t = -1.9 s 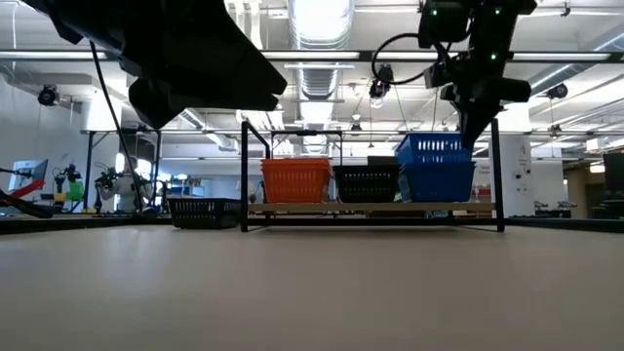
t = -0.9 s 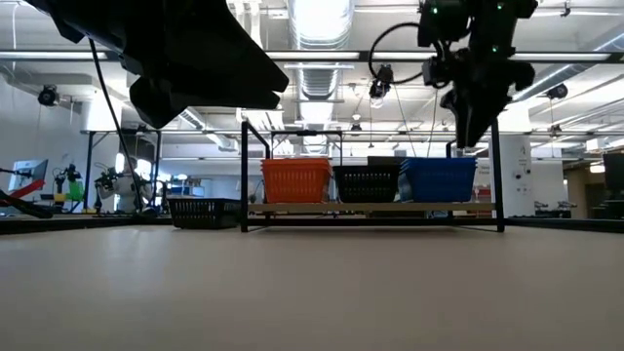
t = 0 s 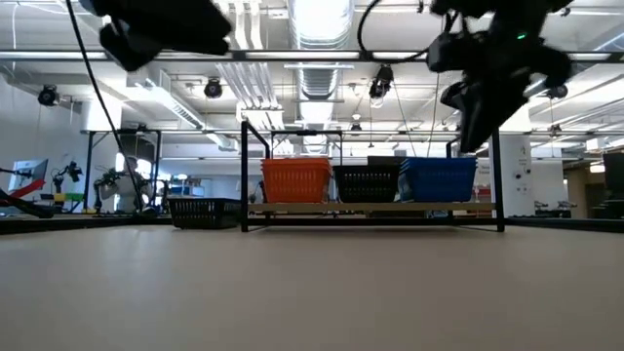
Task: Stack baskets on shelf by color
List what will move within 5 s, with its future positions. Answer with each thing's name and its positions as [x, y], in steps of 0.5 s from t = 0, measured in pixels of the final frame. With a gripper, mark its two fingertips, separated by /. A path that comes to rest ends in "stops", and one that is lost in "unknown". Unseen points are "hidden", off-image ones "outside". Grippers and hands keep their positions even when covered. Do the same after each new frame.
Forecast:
black plastic basket: [207, 214] [207, 214] [207, 214] [207, 214] [207, 214] [197, 212] [143, 183] [200, 93] [345, 40] [355, 107] [363, 167]
robot's left gripper: [236, 48]/[238, 34] [194, 82]/[196, 80] [194, 157]/[196, 157] [186, 202]/[183, 207] [206, 178]/[204, 183] [192, 216]/[189, 223] [131, 192]/[131, 192] outside outside [361, 149]/[361, 149] [359, 161]/[359, 161]
robot's right gripper: [464, 132]/[460, 133] [470, 90]/[467, 88] outside outside outside outside outside outside outside outside outside

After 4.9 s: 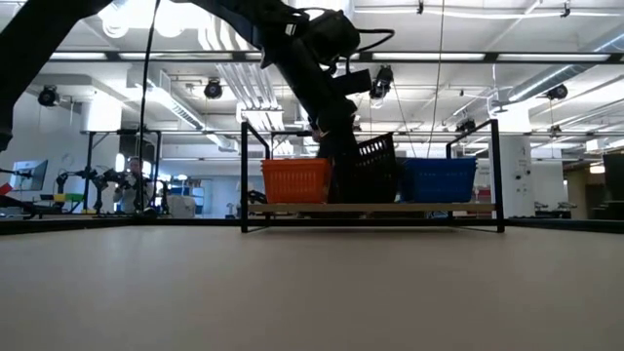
black plastic basket: [363, 165] [366, 180] [367, 181] [369, 181] stops
robot's left gripper: [360, 161]/[360, 161] [358, 159]/[360, 161] [314, 142]/[316, 142] [315, 173]/[316, 173] [331, 166]/[331, 166] [325, 130]/[325, 130] [307, 105]/[308, 105] [292, 109]/[292, 109] [293, 108]/[293, 108] [290, 116]/[291, 116] [299, 101]/[299, 101]
robot's right gripper: outside outside outside outside outside outside [436, 95]/[436, 95] [412, 130]/[412, 130] [408, 162]/[408, 162] [403, 145]/[403, 145] [421, 151]/[421, 151]

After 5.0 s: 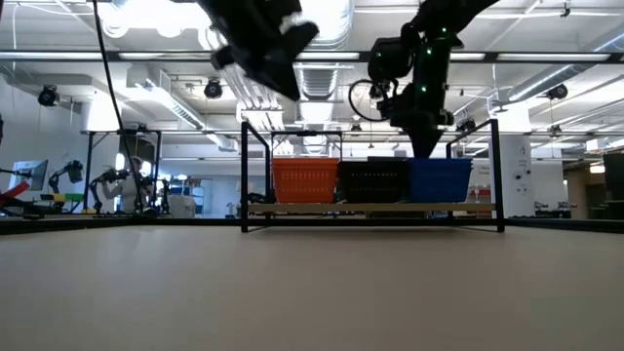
robot's left gripper: [298, 95]/[299, 95] [310, 163]/[310, 163] [325, 171]/[325, 171] [338, 159]/[338, 159] [337, 121]/[337, 121] [303, 153]/[303, 153] [292, 161]/[292, 161] [309, 139]/[309, 139] [312, 107]/[312, 107] [271, 109]/[271, 109] [205, 112]/[205, 112]
robot's right gripper: [420, 149]/[420, 149] [429, 157]/[429, 157] [434, 168]/[434, 168] [412, 158]/[412, 158] [429, 119]/[429, 119] [445, 138]/[445, 138] [445, 147]/[445, 147] [444, 121]/[444, 121] [442, 60]/[442, 60] [493, 33]/[493, 33] [512, 39]/[512, 39]

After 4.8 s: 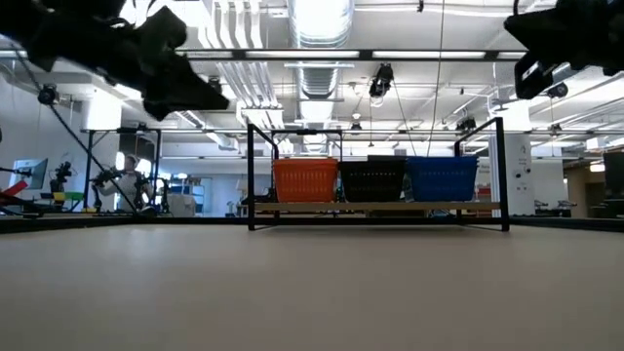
robot's left gripper: [234, 106]/[234, 106] [179, 122]/[179, 122] [164, 94]/[164, 94] [163, 104]/[163, 104] [166, 107]/[166, 107] [166, 109]/[166, 109] stops
robot's right gripper: [507, 35]/[507, 35] [514, 41]/[514, 41] [507, 49]/[507, 49] [495, 85]/[495, 85] [494, 87]/[494, 87] [495, 89]/[495, 89] [494, 75]/[494, 75] [493, 71]/[493, 71] [493, 81]/[493, 81] [499, 87]/[499, 87] [499, 88]/[499, 88]

